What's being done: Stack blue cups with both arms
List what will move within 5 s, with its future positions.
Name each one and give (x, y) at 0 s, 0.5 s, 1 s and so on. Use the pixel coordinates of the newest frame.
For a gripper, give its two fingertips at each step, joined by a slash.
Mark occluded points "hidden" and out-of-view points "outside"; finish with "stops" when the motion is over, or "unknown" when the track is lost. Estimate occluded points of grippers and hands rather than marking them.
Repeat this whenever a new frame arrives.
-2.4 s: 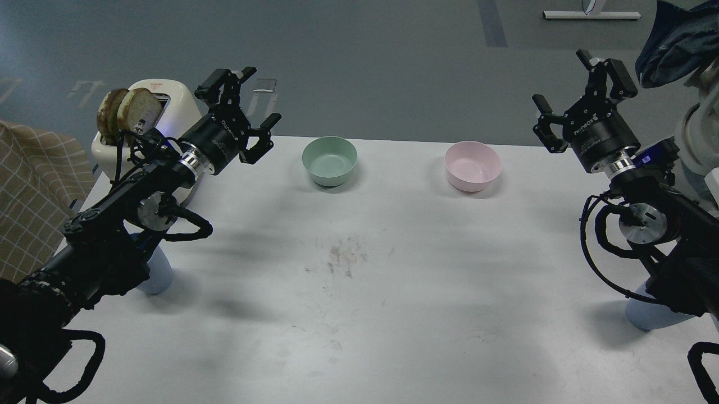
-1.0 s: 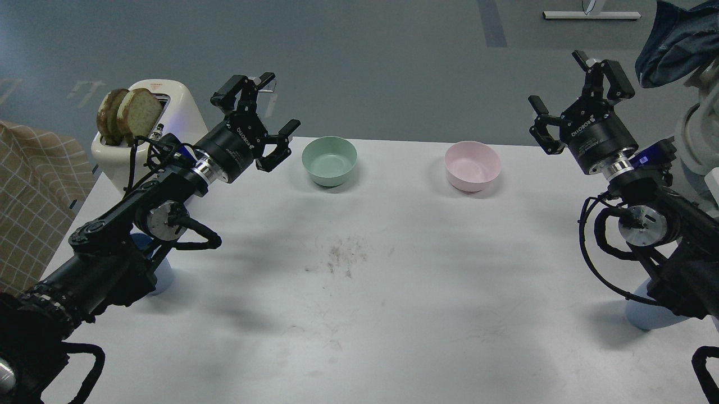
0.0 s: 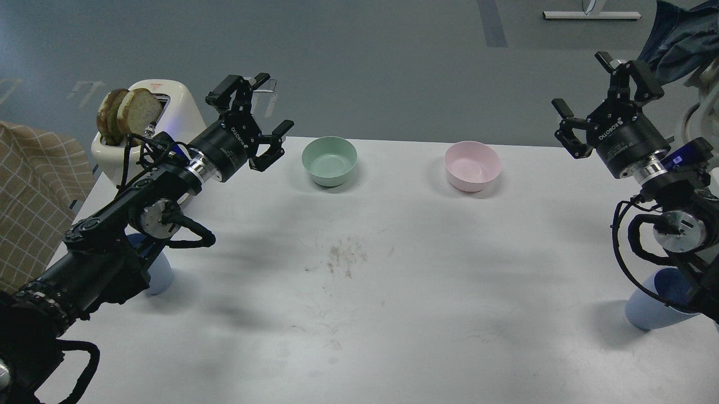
blue cup: (139, 264) (139, 264) (139, 264) (139, 264) (139, 264) (139, 264) (139, 264) (143, 258) (175, 212) (247, 181) (359, 194)
robot's left gripper: (268, 75)/(291, 119) (267, 48)/(292, 94) outside/(243, 47) (181, 68)/(154, 69) (122, 224)/(83, 206) (125, 242)/(88, 231) (136, 253)/(106, 246) (128, 255)/(128, 255) (124, 245)/(124, 245) (232, 154)/(232, 154) (363, 183)/(363, 183)
robot's right gripper: (605, 54)/(561, 97) (609, 54)/(565, 97) (609, 54)/(565, 97) (604, 54)/(561, 98) (605, 54)/(563, 97) (604, 54)/(562, 98) (605, 54)/(563, 98) (607, 55)/(565, 99) (610, 53)/(567, 97) outside/(592, 23) outside

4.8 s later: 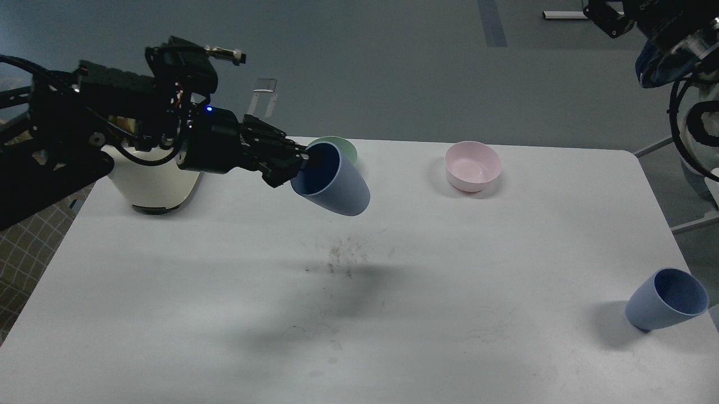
blue cup: (331, 178) (403, 219) (401, 233) (393, 249) (394, 256) stops
robot's left gripper: (326, 164)/(326, 164) (402, 202)/(402, 202) (396, 217)/(396, 217) (396, 232)/(395, 229) (398, 257)/(393, 231) (422, 240)/(408, 197) (416, 56)/(381, 37) outside (276, 2)/(283, 52) (290, 15)/(296, 64) (301, 26)/(308, 74)
robot's right gripper: outside outside outside outside outside outside outside outside/(648, 45) outside (702, 267)/outside outside

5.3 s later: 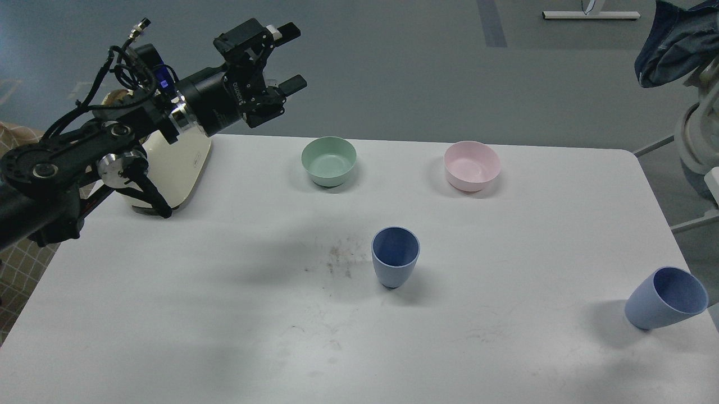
blue cup: (665, 299) (665, 299) (665, 299) (668, 285) (638, 190) (540, 135) (438, 168) (411, 205) (406, 221) (398, 241) (398, 242)
robot's left gripper: (299, 31)/(306, 79) (292, 36)/(301, 84) (290, 35)/(299, 83) (291, 35)/(300, 83) (288, 33)/(298, 81) (290, 34)/(300, 81) (292, 36)/(301, 83) (288, 35)/(297, 83) (286, 37)/(296, 84) (285, 34)/(295, 82) (278, 27)/(290, 76)
robot's right gripper: outside (698, 288)/outside (683, 290)/(694, 287) (691, 281)/(691, 281) (671, 171)/(671, 171) (536, 114)/(536, 114) (444, 146)/(444, 146) (417, 185)/(417, 185) (411, 201)/(412, 200) (406, 206)/(414, 195) (411, 126)/(443, 101)

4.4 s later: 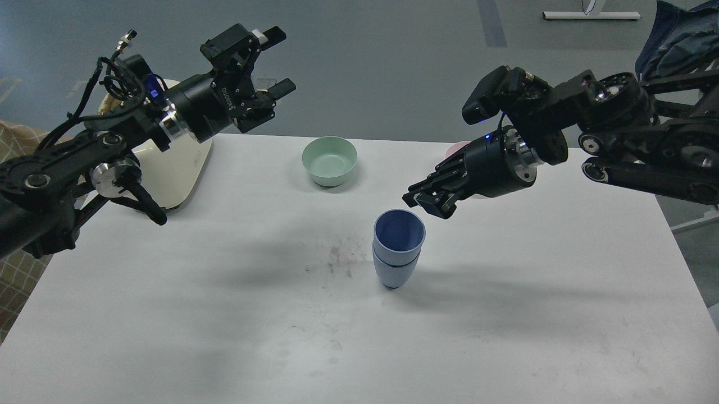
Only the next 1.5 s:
robot's left gripper: (285, 34)/(295, 82) (280, 29)/(291, 77) outside/(261, 34) outside/(212, 8)
robot's right gripper: (407, 205)/(413, 196) (406, 148)/(430, 127) outside outside

